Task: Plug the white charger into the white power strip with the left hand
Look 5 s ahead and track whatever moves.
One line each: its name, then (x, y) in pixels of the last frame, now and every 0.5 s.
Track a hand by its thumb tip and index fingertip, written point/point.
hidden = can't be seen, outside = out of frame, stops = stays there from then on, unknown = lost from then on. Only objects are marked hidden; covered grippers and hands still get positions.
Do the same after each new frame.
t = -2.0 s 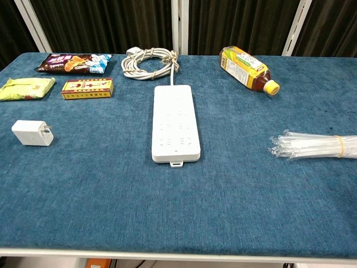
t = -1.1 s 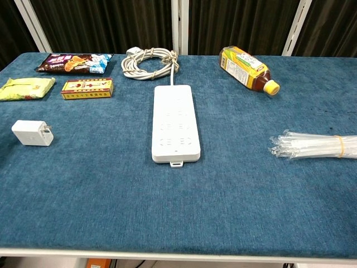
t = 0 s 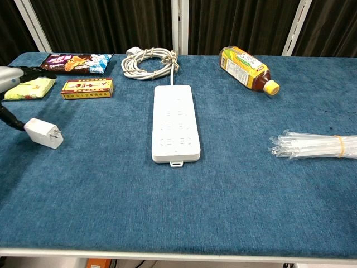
white charger: (44, 133) (66, 141) (66, 141) (66, 141) (67, 141) (70, 132) (86, 103) (128, 76) (155, 76) (158, 81) (159, 85)
five-fingered robot hand: (30, 128)/(56, 77) (51, 130)/(79, 79) (37, 129)/(65, 74) (59, 146)/(79, 115) (65, 149)/(81, 128) (69, 139)/(79, 123) (87, 110)/(93, 93) (131, 83)/(135, 65) (158, 83)/(163, 64) (161, 89)/(166, 69) (162, 93)/(166, 73)

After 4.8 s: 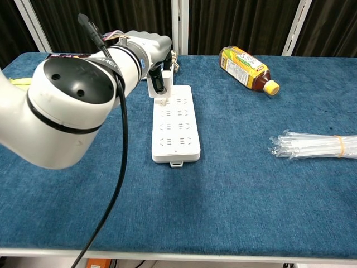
white charger: (159, 84) (160, 87) (160, 89) stops
five-fingered robot hand: (162, 92)/(166, 72) (162, 95)/(167, 75) (162, 97)/(167, 78) (163, 99)/(167, 79) (164, 100)/(169, 80) (165, 100)/(175, 73) (159, 82)/(181, 64) (161, 34)/(183, 30) (168, 26)/(185, 22) (173, 43)/(191, 37) (180, 48)/(197, 43)

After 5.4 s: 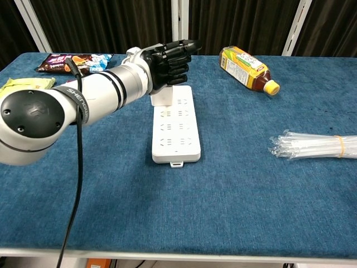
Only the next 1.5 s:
five-fingered robot hand: (184, 50)/(200, 45) (181, 45)/(199, 40) (128, 2)/(148, 1) outside

